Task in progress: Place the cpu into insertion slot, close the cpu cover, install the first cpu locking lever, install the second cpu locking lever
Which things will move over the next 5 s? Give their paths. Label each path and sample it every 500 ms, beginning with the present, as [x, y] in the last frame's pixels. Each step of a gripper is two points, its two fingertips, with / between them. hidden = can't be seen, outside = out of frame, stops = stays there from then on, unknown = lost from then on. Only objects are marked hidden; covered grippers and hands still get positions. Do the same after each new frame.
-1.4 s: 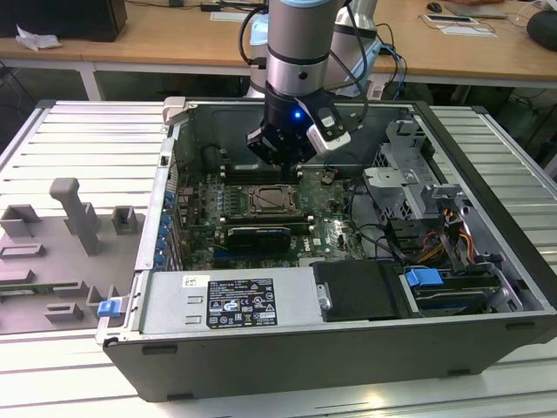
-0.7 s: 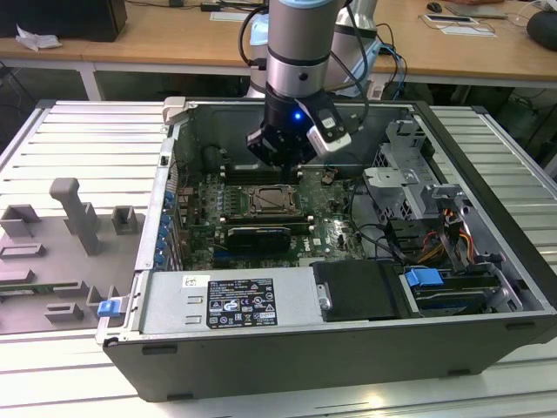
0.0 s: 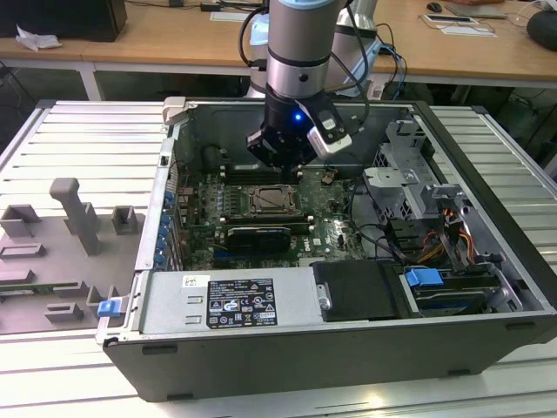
gripper: [286, 192]/[286, 192] [286, 193]/[286, 193] [286, 194]/[286, 194] [287, 195]/[286, 195] [287, 198]/[287, 198] [287, 202]/[287, 202] [286, 204]/[285, 204] [282, 209]/[281, 209] [281, 213]/[281, 214] [273, 216]/[273, 216] [267, 220]/[266, 220]

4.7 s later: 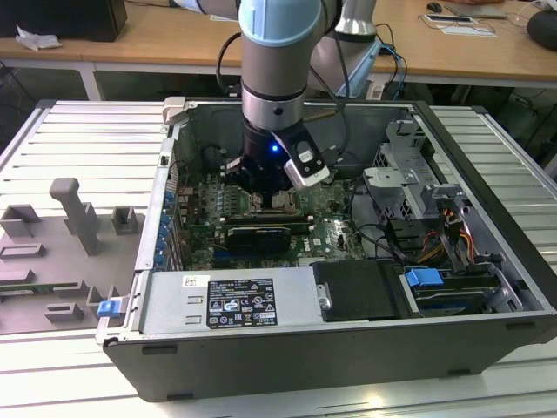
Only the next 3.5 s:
gripper: [270, 217]/[269, 217] [265, 223]/[264, 223] [261, 224]/[261, 224] [255, 225]/[254, 225] [253, 226]/[253, 226] [252, 225]/[251, 225] stops

